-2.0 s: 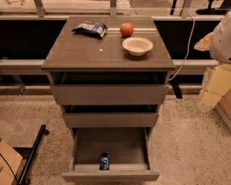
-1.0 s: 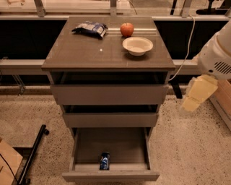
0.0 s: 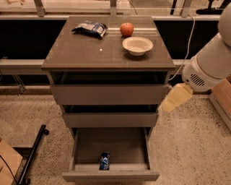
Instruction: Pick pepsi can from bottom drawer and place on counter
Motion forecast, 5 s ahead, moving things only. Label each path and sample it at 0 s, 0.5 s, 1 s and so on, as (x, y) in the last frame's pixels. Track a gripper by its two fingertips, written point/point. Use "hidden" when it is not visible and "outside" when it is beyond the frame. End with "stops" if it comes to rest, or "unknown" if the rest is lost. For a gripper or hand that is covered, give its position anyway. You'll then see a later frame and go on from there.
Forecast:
robot gripper: (161, 111)/(188, 77) (143, 113)/(176, 90) (133, 115)/(170, 97) (127, 116)/(164, 102) (120, 119)/(157, 108) (115, 122)/(152, 115) (114, 125)/(149, 122) (109, 130)/(143, 132) (104, 137)/(136, 141) (102, 140)/(132, 146) (101, 141)/(131, 148)

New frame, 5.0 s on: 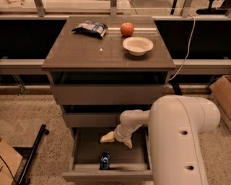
blue pepsi can: (105, 161) (105, 161) (105, 161) (105, 161) (105, 161) (105, 161) (105, 161) (106, 161) (107, 162) (108, 161) (112, 160)
robot gripper: (101, 141)/(131, 148) (100, 143)/(128, 152) (96, 145)/(123, 154) (92, 149)/(118, 157) (88, 153)/(114, 162) (92, 156)/(116, 163) (95, 159)/(115, 164) (100, 162)/(115, 164) (101, 162)/(115, 165) (102, 161)/(115, 164) (105, 158)/(118, 162)

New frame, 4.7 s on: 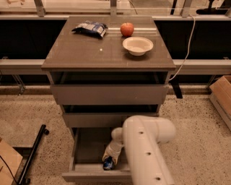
blue pepsi can: (109, 161) (113, 159) (121, 156) (126, 155) (124, 153) (120, 151) (113, 148) (103, 143) (104, 140) (105, 131) (108, 110)
robot gripper: (103, 160)/(115, 164) (106, 157)/(119, 161) (114, 155)/(127, 159) (120, 154)/(132, 158) (117, 153)/(129, 156) (112, 152)/(124, 153) (103, 151)/(116, 150) (93, 146)/(107, 144) (93, 144)/(107, 142) (94, 135)/(108, 132) (97, 113)/(111, 110)

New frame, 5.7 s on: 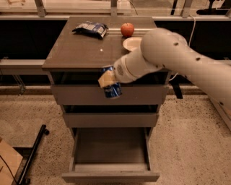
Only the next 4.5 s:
blue pepsi can: (111, 82) (111, 71) (112, 69) (112, 56) (111, 44) (108, 39) (105, 38) (104, 40) (101, 45) (93, 43)
robot gripper: (100, 85)/(114, 80) (101, 74)/(115, 69) (101, 71)/(115, 66) (102, 57)/(115, 54) (102, 45)/(115, 43) (100, 39)/(113, 38) (97, 38)/(111, 39) (94, 41)/(112, 43) (88, 40)/(114, 47) (86, 38)/(118, 48)

